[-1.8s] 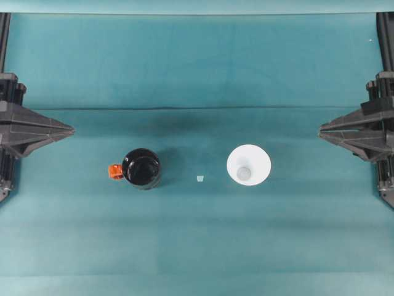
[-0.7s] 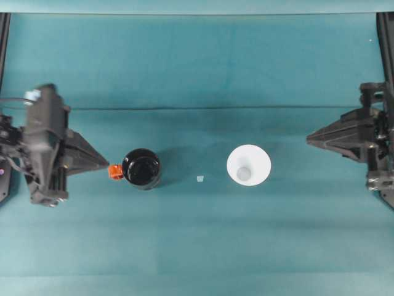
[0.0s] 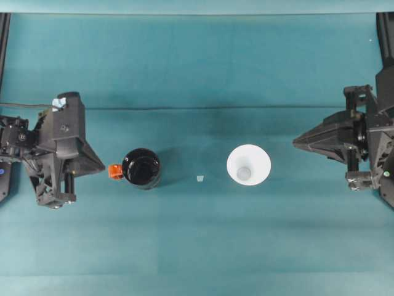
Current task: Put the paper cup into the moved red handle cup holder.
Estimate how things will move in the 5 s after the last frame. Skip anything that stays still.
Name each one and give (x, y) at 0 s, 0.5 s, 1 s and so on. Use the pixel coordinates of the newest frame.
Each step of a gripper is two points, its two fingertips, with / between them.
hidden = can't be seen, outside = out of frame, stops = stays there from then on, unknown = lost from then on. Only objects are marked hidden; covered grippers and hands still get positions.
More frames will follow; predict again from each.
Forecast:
black cup holder with red handle: (139, 169) (139, 169) (139, 169) (139, 169) (139, 169) (155, 165) (173, 159) (192, 154) (194, 163) (195, 168) (196, 168)
robot's left gripper: (105, 163)/(105, 173) (104, 147)/(110, 185) (110, 146)/(117, 182) (116, 149)/(123, 184) (120, 150)/(126, 184) (122, 161)/(124, 173) (140, 152)/(142, 164) (177, 153)/(180, 165) (174, 166)/(176, 178) (181, 167)/(183, 179) (175, 160)/(180, 187)
robot's right gripper: (297, 141)/(297, 141) (296, 140)/(296, 140) (298, 142)/(298, 142) (300, 143)/(300, 143) (300, 142)/(300, 142) (300, 146)/(300, 145) (304, 146)/(304, 146) stops

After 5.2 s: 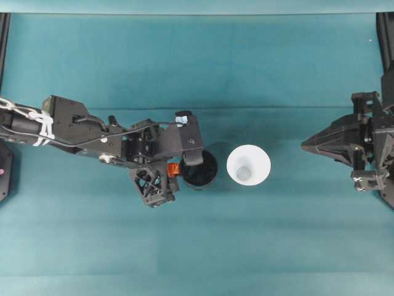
white paper cup: (249, 165) (249, 165) (249, 165) (249, 165) (249, 165) (249, 164) (247, 155) (238, 145) (200, 144) (195, 160) (197, 163)
robot's left gripper: (175, 157)/(182, 191) (157, 145)/(161, 183) (132, 147)/(134, 186) (125, 148)/(126, 186) (125, 147)/(126, 186) (125, 147)/(126, 186) (125, 147)/(126, 186) stops
robot's right gripper: (306, 144)/(306, 144) (307, 147)/(308, 144) (287, 162)/(297, 121) (252, 163)/(267, 127) (245, 164)/(262, 130) (248, 161)/(260, 137) (250, 151)/(250, 151) (244, 132)/(244, 132) (204, 129)/(204, 129) (199, 144)/(199, 144) (200, 147)/(200, 147)

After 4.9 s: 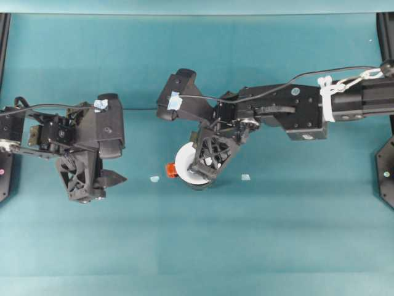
robot's left gripper: (126, 145)/(128, 183) (126, 145)/(128, 183) (126, 145)/(128, 183) (126, 144)/(128, 182) (125, 145)/(127, 183) (122, 146)/(124, 184) (112, 143)/(113, 182) (116, 141)/(116, 180) (126, 142)/(125, 181) stops
robot's right gripper: (200, 147)/(200, 147) (203, 150)/(204, 149) (195, 168)/(211, 135) (191, 159)/(205, 122) (202, 154)/(215, 114) (225, 160)/(232, 118) (250, 166)/(255, 125) (256, 169)/(260, 128) stops

